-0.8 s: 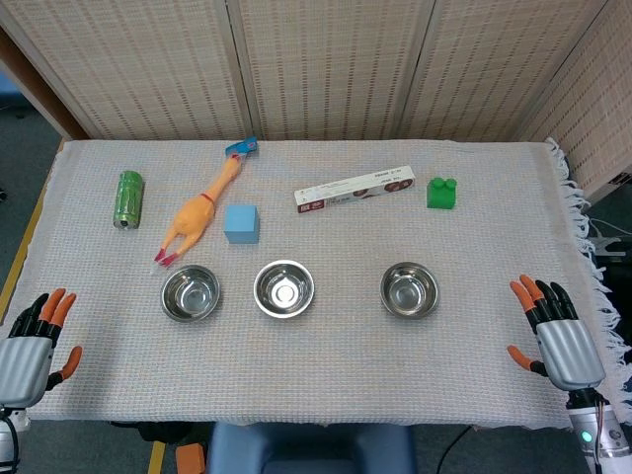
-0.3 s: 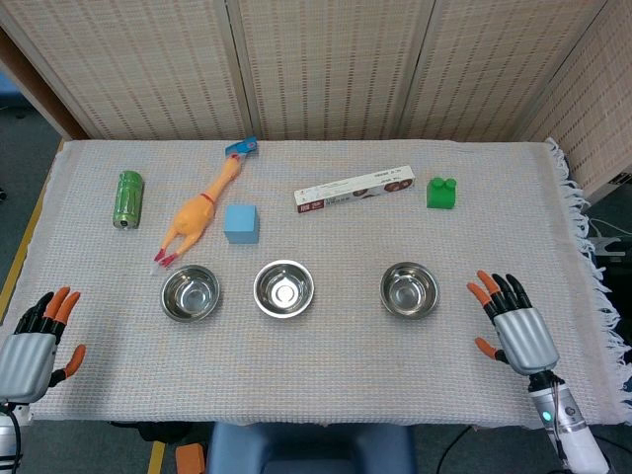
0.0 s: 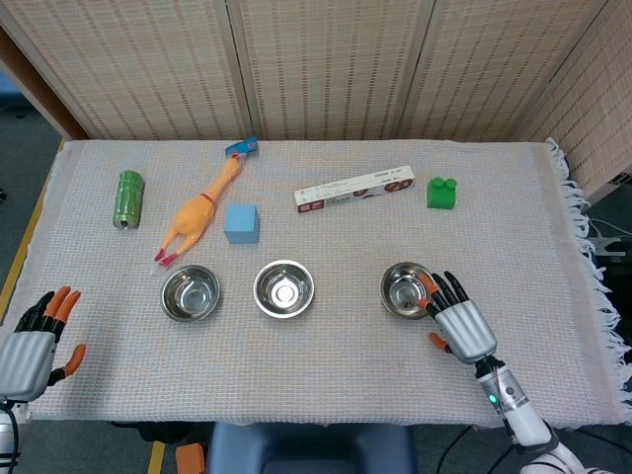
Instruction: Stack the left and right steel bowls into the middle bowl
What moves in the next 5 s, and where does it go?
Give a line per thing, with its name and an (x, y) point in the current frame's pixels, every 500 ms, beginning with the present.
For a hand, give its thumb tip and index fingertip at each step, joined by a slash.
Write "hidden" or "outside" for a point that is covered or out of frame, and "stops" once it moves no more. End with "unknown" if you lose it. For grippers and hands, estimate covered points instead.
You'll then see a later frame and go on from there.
steel bowl: (410, 290) (408, 289) (386, 282) (330, 275) (293, 284) (283, 286) stops
steel bowl: (191, 293) (191, 293) (191, 293) (191, 293) (191, 293) (191, 293) (191, 293) (191, 293) (193, 286) (199, 276) (247, 279)
left robot hand: (83, 347)/(78, 292) (76, 346)/(71, 292) (74, 346)/(69, 292) (71, 345)/(65, 291) (67, 345)/(59, 291) (67, 344)/(60, 290) (99, 351)/(101, 300) (165, 345)/(180, 307) (176, 325)/(184, 299) (189, 307)/(193, 289) (230, 307)/(238, 291)
right robot hand: (431, 336)/(419, 302) (414, 320)/(406, 298) (395, 310)/(389, 294) (345, 303)/(338, 288) (309, 309)/(303, 293) (314, 312)/(289, 276) (417, 321)/(406, 269) (485, 332)/(486, 276) (484, 332)/(483, 275) stops

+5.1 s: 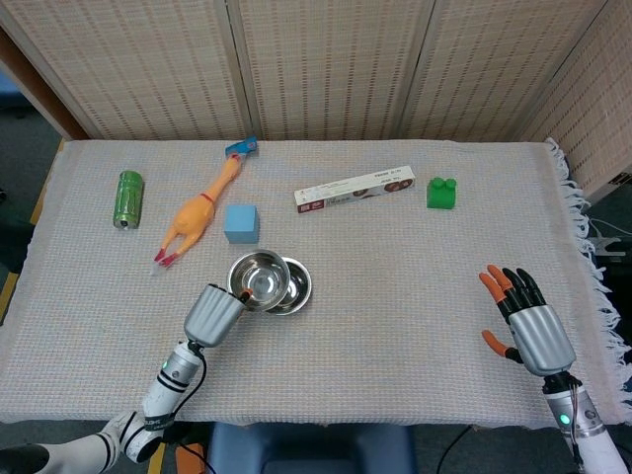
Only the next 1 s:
steel bowl: (259, 280) (278, 282) (281, 285)
left robot hand: (240, 308)/(249, 292) (256, 306)/(265, 289) (189, 320)/(198, 284)
right robot hand: (485, 333)/(481, 275) (488, 332)/(485, 274) (496, 333)/(494, 274)

